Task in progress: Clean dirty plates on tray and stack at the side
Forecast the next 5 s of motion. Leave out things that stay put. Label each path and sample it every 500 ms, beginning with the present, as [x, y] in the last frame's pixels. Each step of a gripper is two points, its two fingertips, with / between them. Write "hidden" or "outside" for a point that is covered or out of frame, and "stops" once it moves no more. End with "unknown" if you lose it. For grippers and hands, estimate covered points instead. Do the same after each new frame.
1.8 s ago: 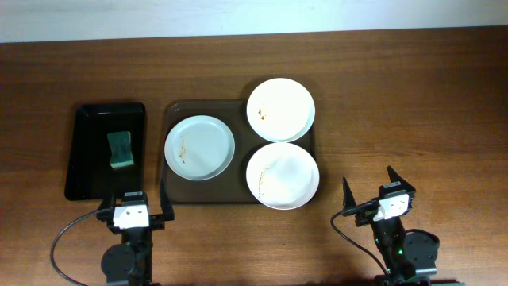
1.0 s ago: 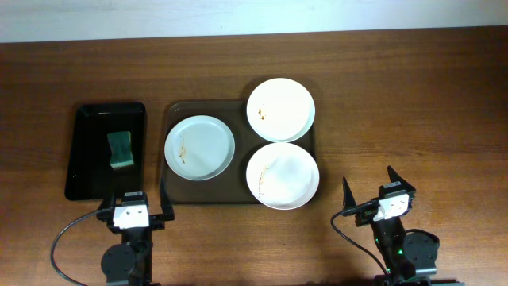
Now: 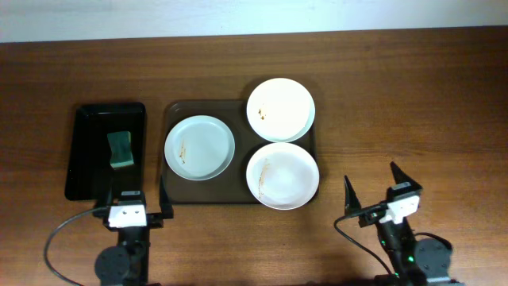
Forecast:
robot's left gripper: [113, 179]/[159, 177] [87, 142]/[141, 141] [106, 102]/[154, 104] [115, 114]/[156, 108] [74, 120]/[115, 106] [82, 125]/[121, 111] [104, 134]/[136, 121] [99, 147]/[130, 134] [111, 160]/[131, 152] [115, 156]/[127, 150] [112, 149]/[124, 144]
robot's right gripper: [347, 176]/[390, 164] [350, 157]/[394, 138] [341, 113]/[381, 104] [269, 97]/[299, 98] [228, 131]/[246, 132] [228, 138]/[238, 138] [230, 145]/[230, 145] stops

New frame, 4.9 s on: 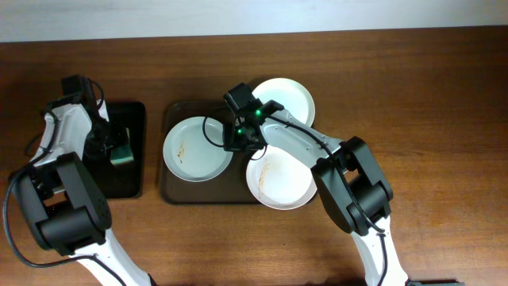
green sponge: [121, 147] [121, 148] [116, 143] [113, 135] [138, 131] [180, 139] [187, 153] [182, 153] [178, 153] [181, 155] [197, 161]
robot's left gripper: [112, 150]/[125, 144] [117, 151]/[126, 147] [122, 151]/[122, 151] [106, 132]/[106, 132] [123, 125]/[123, 125] [187, 143]/[187, 143] [187, 154]/[187, 154] [179, 148]/[179, 148] [191, 132]/[191, 132] [182, 162]/[182, 162] [198, 164]/[198, 164]

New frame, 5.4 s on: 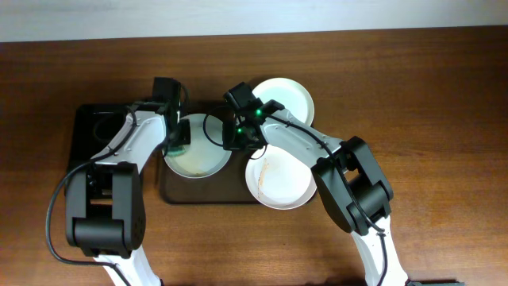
green sponge: [177, 140] [189, 148] [184, 136] [175, 118] [158, 103] [159, 104] [160, 105] [160, 105] [164, 105] [172, 105] [176, 106]
pale blue plate: [198, 145] [198, 152] [198, 152] [198, 149] [220, 134] [238, 107] [243, 83] [250, 95] [326, 107] [393, 131] [409, 151]
robot's left gripper: [173, 141]/[173, 141] [193, 143]/[193, 143] [174, 143]/[174, 143] [173, 116]/[173, 116] [154, 101]/[154, 101] [155, 102]/[155, 102] [156, 102]/[156, 102] [156, 103]/[156, 103] [159, 103]/[159, 103] [173, 104]/[173, 104] [173, 104]/[173, 104]
robot's right gripper: [230, 146]/[230, 146] [230, 146]/[230, 146] [229, 146]/[229, 146] [231, 146]/[231, 146] [255, 127]/[255, 127] [261, 108]/[261, 108] [270, 96]/[270, 96] [270, 110]/[270, 110] [371, 105]/[371, 105] [420, 166]/[420, 166] [423, 165]/[437, 183]

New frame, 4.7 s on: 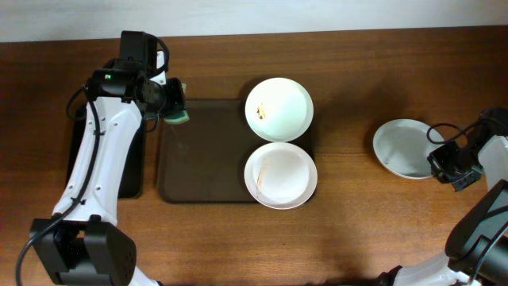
green sponge: [176, 106] [176, 106] [176, 106] [176, 106] [176, 106] [176, 106] [176, 106] [176, 106] [177, 114] [184, 120] [193, 124]
pale pink plate: [280, 176] [280, 176] [280, 176] [280, 176] [280, 176] [268, 176] [239, 165] [220, 162] [216, 161] [215, 157] [214, 156]
robot's left gripper: [173, 104]/[173, 104] [173, 104]/[173, 104] [173, 104]/[173, 104] [173, 104]/[173, 104] [173, 104]/[173, 104] [173, 104]/[173, 104] [173, 104]/[173, 104] [173, 104]/[173, 104] [173, 108]/[173, 108] [185, 130]/[185, 130] [192, 149]/[192, 149]
robot's right gripper: [434, 174]/[434, 174] [410, 161]/[427, 177] [358, 137]/[373, 142] [309, 160]/[319, 163] [313, 181]/[323, 183] [311, 186]/[311, 186] [266, 164]/[266, 164] [246, 165]/[259, 167] [249, 158]/[257, 159] [248, 156]/[248, 156] [247, 157]/[247, 157]

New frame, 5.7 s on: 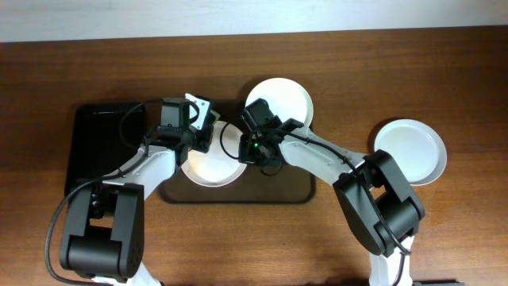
green sponge: [206, 129] [208, 149] [206, 150] [192, 163] [194, 155] [217, 153] [214, 149] [190, 153] [213, 155] [198, 160] [197, 160]
pale pink plate: [214, 154] [213, 164] [211, 159] [207, 167] [210, 158] [213, 155] [211, 154] [207, 167] [210, 157] [208, 162] [207, 164]
robot's left gripper: [204, 128]/[204, 128] [214, 164]/[214, 164] [204, 146]/[204, 146] [185, 179]/[185, 179] [195, 150]/[195, 150] [225, 162]/[225, 162] [214, 135]/[214, 135] [188, 157]/[188, 157] [220, 165]/[220, 165] [190, 151]/[190, 151] [201, 171]/[201, 171]

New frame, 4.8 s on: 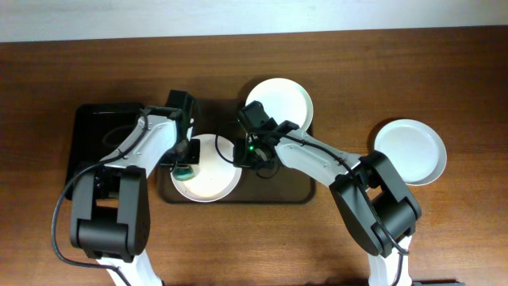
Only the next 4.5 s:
green sponge: [184, 164] [216, 155] [190, 141] [177, 120] [172, 112] [172, 112] [174, 115] [182, 127] [191, 138] [196, 146]
pale pink plate: [206, 168] [209, 158] [209, 158] [240, 151] [252, 135] [250, 119] [238, 126] [221, 145] [215, 149] [216, 145]
robot's left gripper: [183, 167]/[183, 167] [218, 156]/[218, 156] [190, 144]/[190, 144] [171, 110]/[171, 110] [172, 110]/[172, 110] [172, 110]/[172, 110] [172, 111]/[172, 111] [182, 121]/[182, 121] [195, 153]/[195, 153] [198, 157]/[198, 157]
robot's right gripper: [240, 161]/[241, 161] [243, 159]/[243, 159] [243, 160]/[244, 160] [270, 154]/[270, 154] [280, 134]/[280, 134] [282, 119]/[283, 119] [268, 133]/[268, 133] [251, 149]/[251, 149] stops

